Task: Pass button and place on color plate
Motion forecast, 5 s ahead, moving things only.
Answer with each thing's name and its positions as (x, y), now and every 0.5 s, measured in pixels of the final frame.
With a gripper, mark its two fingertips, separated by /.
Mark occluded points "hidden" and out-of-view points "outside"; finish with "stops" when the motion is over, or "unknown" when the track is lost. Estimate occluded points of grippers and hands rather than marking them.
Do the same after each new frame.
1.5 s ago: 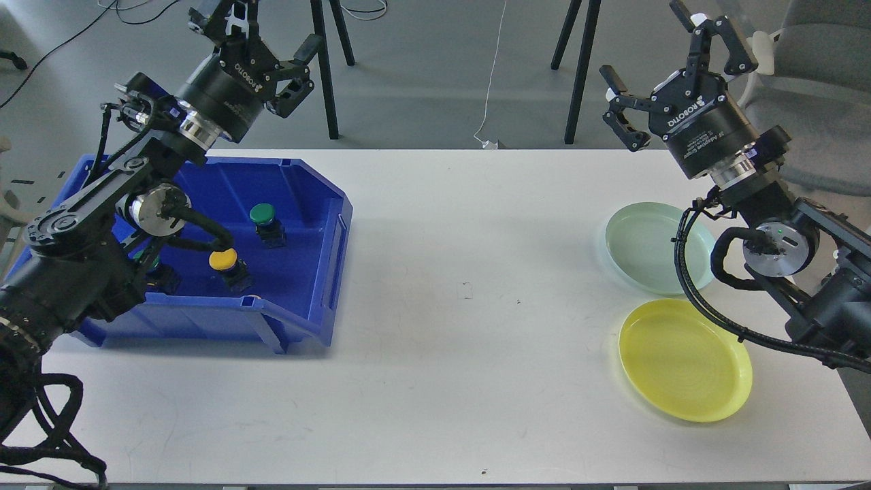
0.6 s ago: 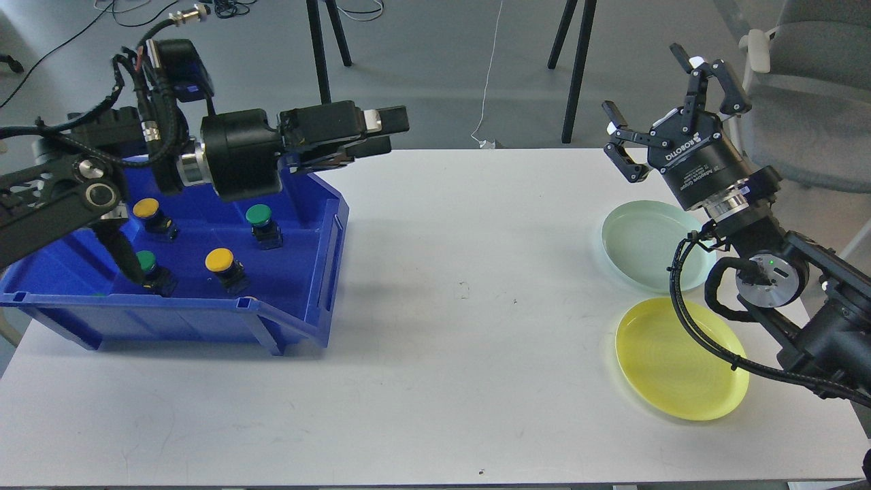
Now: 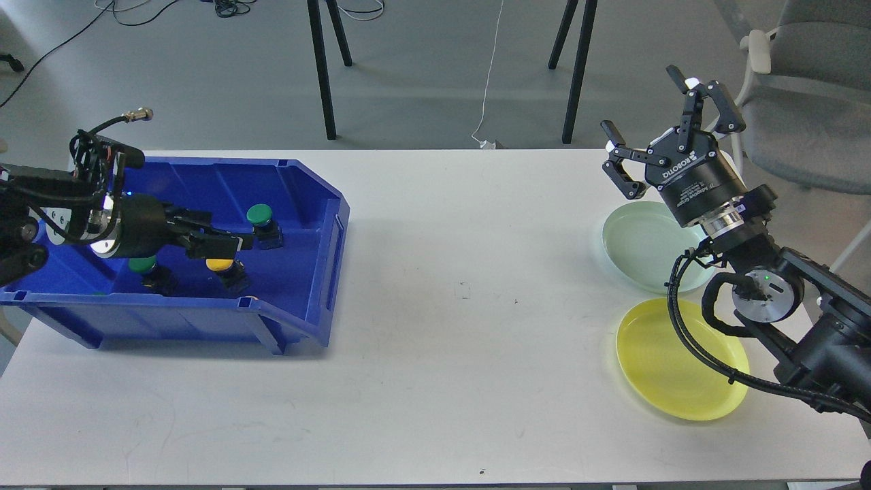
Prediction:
yellow push button: (227, 270) (227, 270) (227, 270) (229, 267) (238, 256) (355, 129) (488, 171) (483, 164) stops
robot's left gripper: (248, 240)/(207, 222) (248, 251)/(207, 234) (247, 266)/(207, 251) (241, 267)/(221, 259) (233, 253)/(232, 253) (339, 107)/(338, 108) (472, 153)/(472, 154) (468, 151)/(468, 152) (465, 150)/(465, 152) (464, 151)/(464, 153) (462, 147)/(462, 160)
robot's right gripper: (669, 69)/(608, 118) (671, 71)/(610, 120) (672, 72)/(612, 122) (674, 75)/(613, 124) (675, 81)/(614, 129) (751, 57)/(683, 105) (612, 143)/(584, 188) (532, 144)/(501, 190) (511, 135)/(475, 182) (488, 145)/(480, 156) (486, 149)/(484, 151)

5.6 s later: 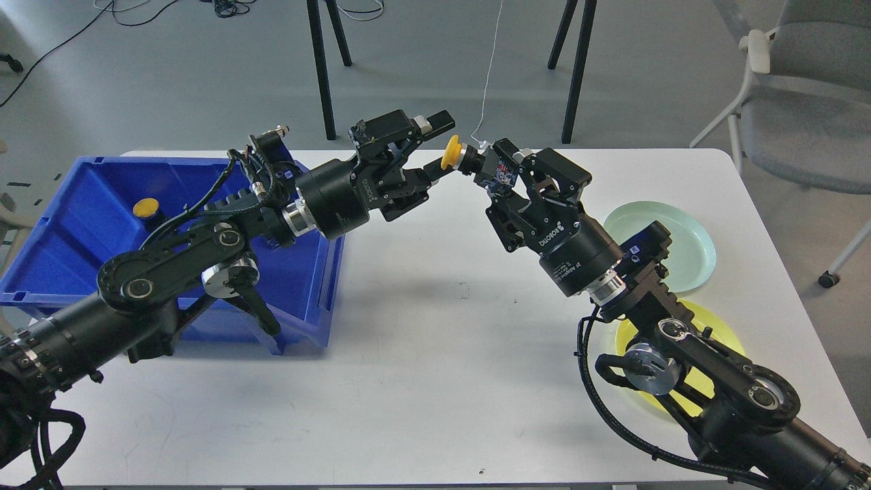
yellow push button: (480, 162) (697, 250) (745, 334) (712, 362) (680, 373) stops
green push button: hidden hidden (152, 272) (152, 272) (152, 272) (152, 272) (152, 272) (153, 272) (162, 252) (236, 171) (440, 186)
robot's left gripper: (447, 127)/(452, 171) (437, 119)/(446, 168) (393, 116)/(389, 157) (228, 195)/(188, 187) (194, 224)/(150, 211) (177, 256)/(132, 241) (173, 264)/(131, 251) (162, 266)/(134, 257) (150, 259)/(147, 258) (240, 116)/(238, 116) (429, 187)/(428, 190)
robot's right gripper: (491, 152)/(490, 153) (700, 227)/(699, 228) (766, 331)/(766, 342) (756, 315)/(752, 353) (760, 308)/(754, 346) (760, 307)/(753, 345) (762, 301)/(751, 341) (765, 298)/(752, 337) (774, 291)/(759, 331) (777, 193)/(749, 235) (519, 143)/(501, 188)

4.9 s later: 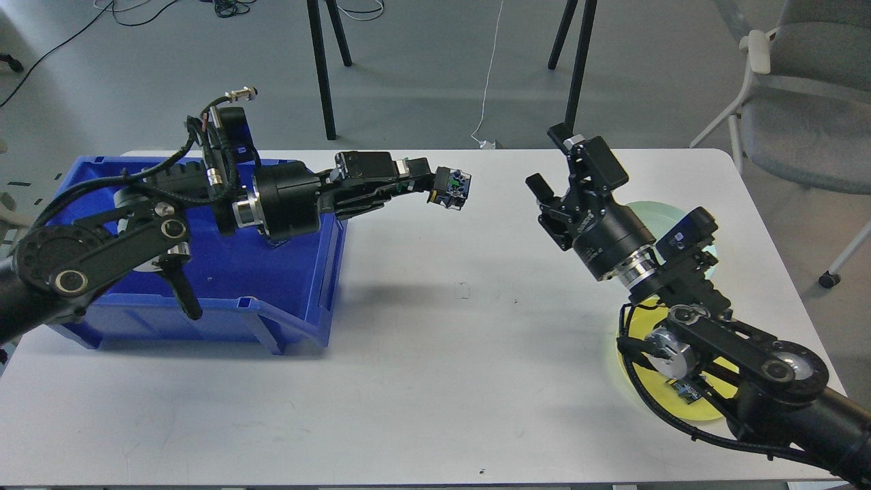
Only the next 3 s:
green push button: (438, 185) (448, 192) (442, 192) (460, 193) (581, 189) (705, 235) (675, 252)
robot's left gripper: (417, 175)/(416, 178) (437, 191)/(436, 194) (431, 191)/(430, 193) (432, 177)/(422, 207) (420, 162)/(414, 201) stops
robot's right gripper: (563, 126)/(542, 171) (460, 161)/(442, 205) (447, 179)/(446, 180) (455, 181)/(455, 181) (601, 180)/(601, 180) (711, 219)/(711, 243) (710, 203)/(707, 243)

